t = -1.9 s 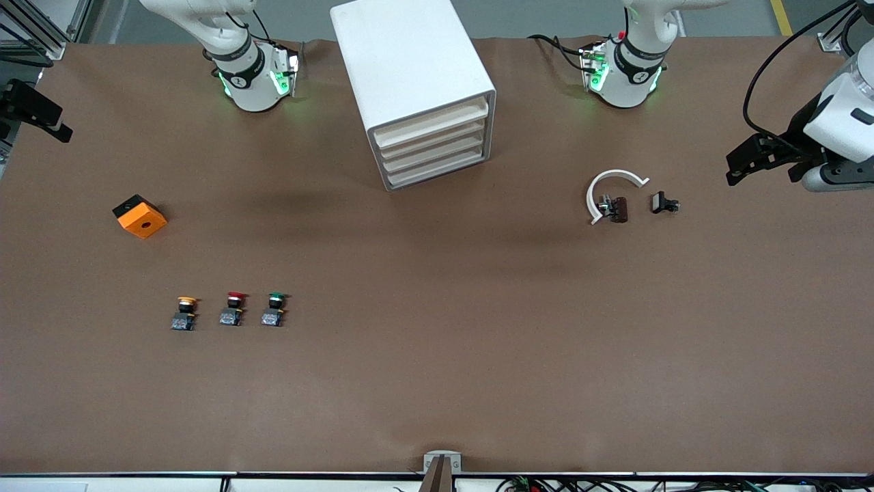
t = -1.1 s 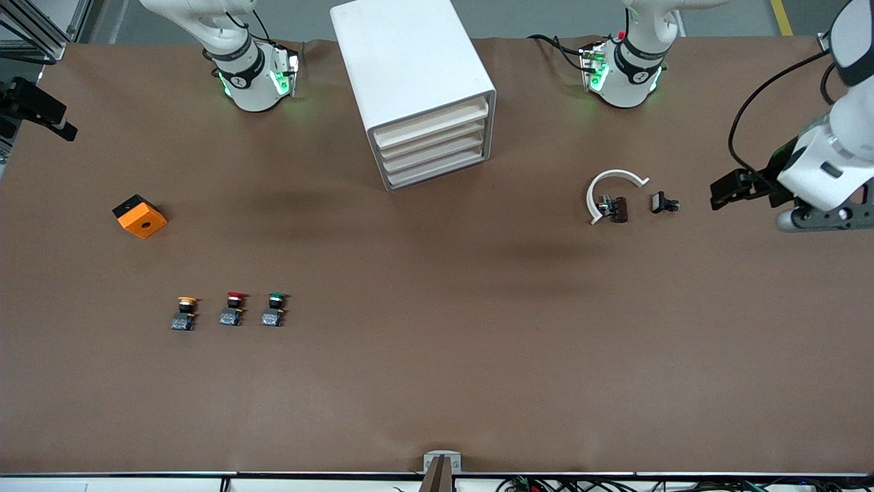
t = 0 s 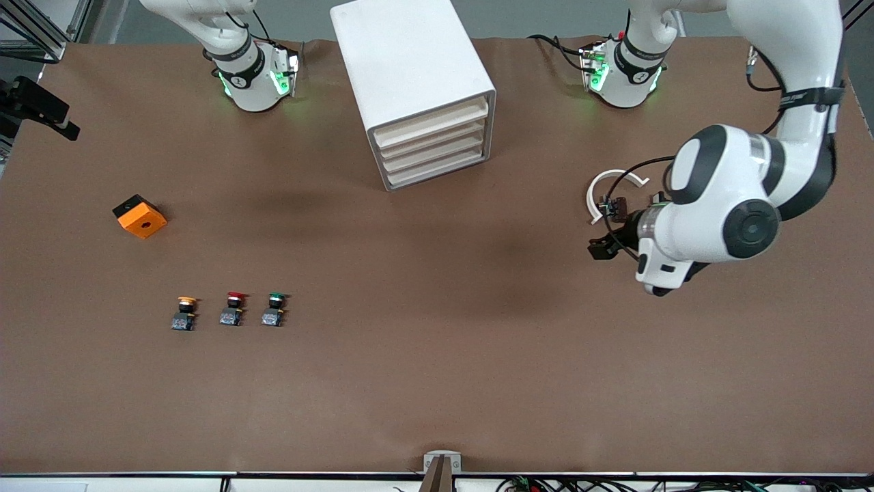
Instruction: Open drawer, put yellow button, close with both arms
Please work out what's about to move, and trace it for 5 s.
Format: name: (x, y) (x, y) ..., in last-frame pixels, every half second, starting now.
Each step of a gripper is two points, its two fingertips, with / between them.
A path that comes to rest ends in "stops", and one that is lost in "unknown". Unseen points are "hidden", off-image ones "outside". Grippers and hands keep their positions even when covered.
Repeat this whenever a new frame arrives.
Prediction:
robot's left gripper: (593, 244)/(628, 220) (547, 239)/(569, 204) (521, 232)/(526, 193) (482, 208)/(483, 172) (463, 190)/(458, 155) (447, 174)/(444, 145) (438, 162)/(436, 136) (428, 143)/(427, 123) (426, 133)/(425, 122) (426, 130)/(425, 125) (431, 140)/(431, 135)
robot's right gripper: (18, 133)/(76, 135) (16, 133)/(74, 135) (16, 133)/(75, 135) (13, 133)/(73, 135) (13, 134)/(73, 136) (26, 153)/(83, 155) (41, 180)/(96, 183) (63, 215)/(114, 218) (80, 256)/(128, 260) (125, 282)/(163, 288) (142, 300)/(179, 305)

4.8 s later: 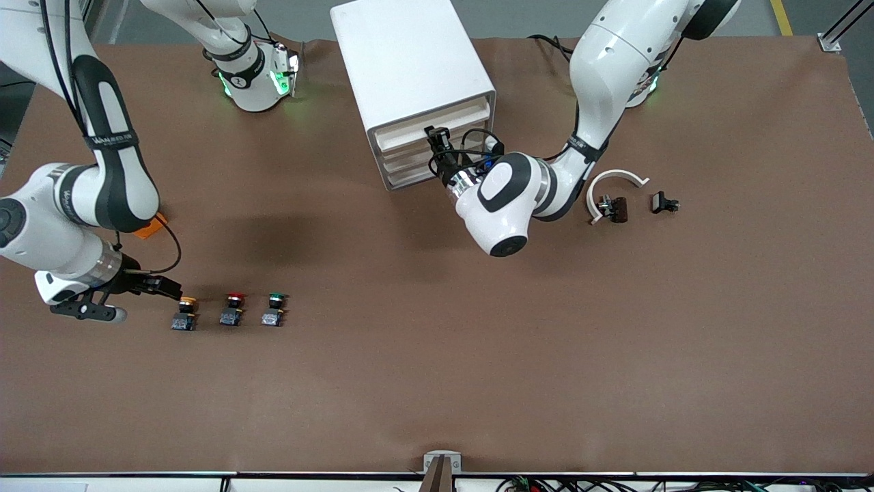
yellow push button: (184, 313) (184, 313) (184, 313) (184, 313) (178, 313) (173, 307) (197, 282) (270, 238) (365, 189) (425, 154) (454, 139)
white cabinet drawer: (418, 82) (423, 98) (428, 113) (433, 129) stops
robot's left gripper: (427, 132)/(427, 128) (435, 152)/(434, 147) (435, 168)/(434, 163) (439, 192)/(435, 180) (463, 236)/(454, 201) (511, 275)/(504, 233) (564, 286)/(579, 242) (638, 277)/(675, 246) (696, 243)/(743, 226) (716, 198)/(768, 189) (717, 184)/(771, 178)
robot's right gripper: (138, 290)/(175, 295) (152, 310)/(187, 314) (156, 319)/(191, 323) (162, 318)/(196, 322) (173, 321)/(188, 323) (157, 317)/(173, 320) (183, 286)/(198, 295) (259, 243)/(272, 256) (355, 191)/(367, 207) (418, 144)/(427, 160) (446, 136)/(453, 152)

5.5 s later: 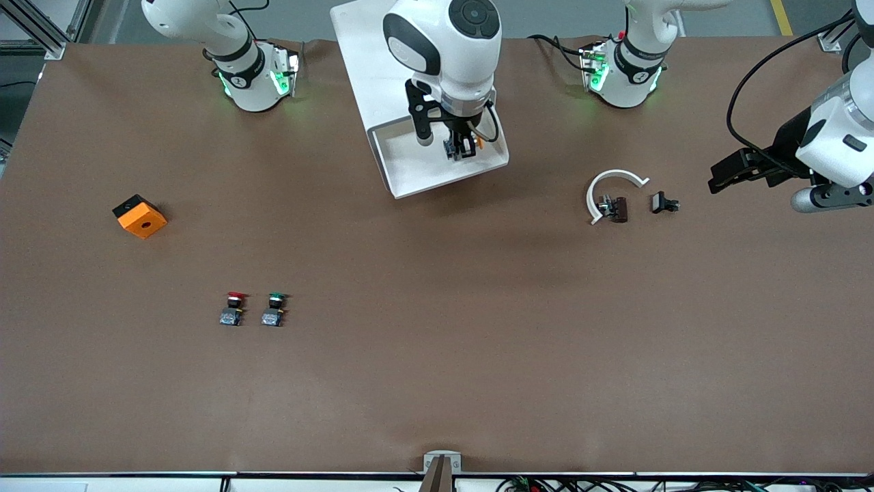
white cabinet drawer: (434, 131) (434, 131) (434, 131) (434, 131) (434, 131) (434, 131) (434, 131) (434, 131) (434, 131) (430, 117) (424, 98)
robot's left gripper: (712, 189)/(765, 183) (710, 186)/(763, 181) (715, 187)/(770, 180) (712, 186)/(768, 180) (684, 198)/(738, 194) (625, 219)/(675, 219) (568, 228)/(615, 225) (505, 214)/(548, 209) (478, 202)/(518, 195) (454, 181)/(492, 174) (434, 158)/(471, 151)
robot's right gripper: (454, 142)/(458, 157) (459, 141)/(462, 156) (465, 140)/(468, 155) (458, 128)/(471, 163) (413, 149)/(446, 177) (318, 194)/(362, 213) (213, 231)/(261, 238) (126, 234)/(177, 236) (83, 216)/(138, 218) (88, 206)/(142, 207) (70, 197)/(125, 199)

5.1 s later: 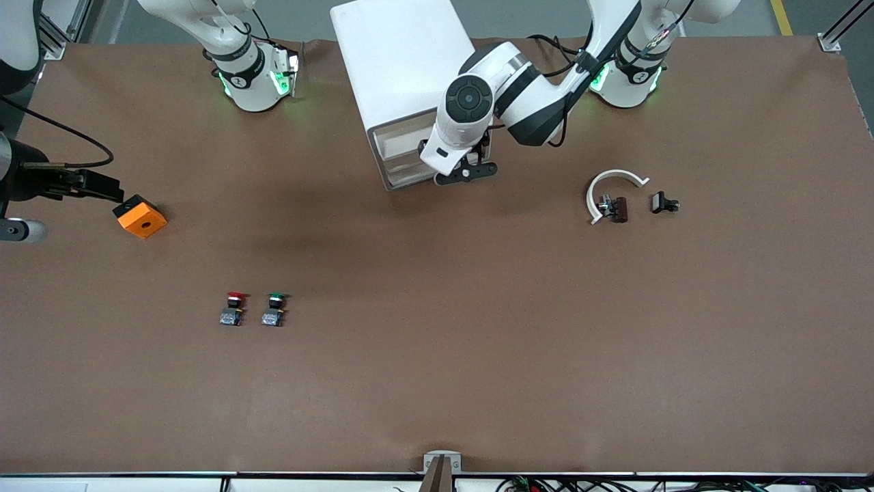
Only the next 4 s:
robot's left gripper: (432, 155)/(469, 147) (426, 147)/(461, 137) (426, 158)/(461, 147) (468, 214)/(502, 196) (535, 260)/(571, 239) (641, 264)/(683, 249) (715, 237)/(767, 234) (733, 202)/(792, 202) (730, 170)/(791, 171)
robot's right gripper: (64, 194)/(120, 197) (55, 194)/(109, 197) (23, 176)/(81, 177) (31, 162)/(87, 162) (31, 155)/(87, 157) (20, 149)/(78, 150) (19, 146)/(77, 147) (17, 142)/(75, 144) (15, 140)/(73, 142)

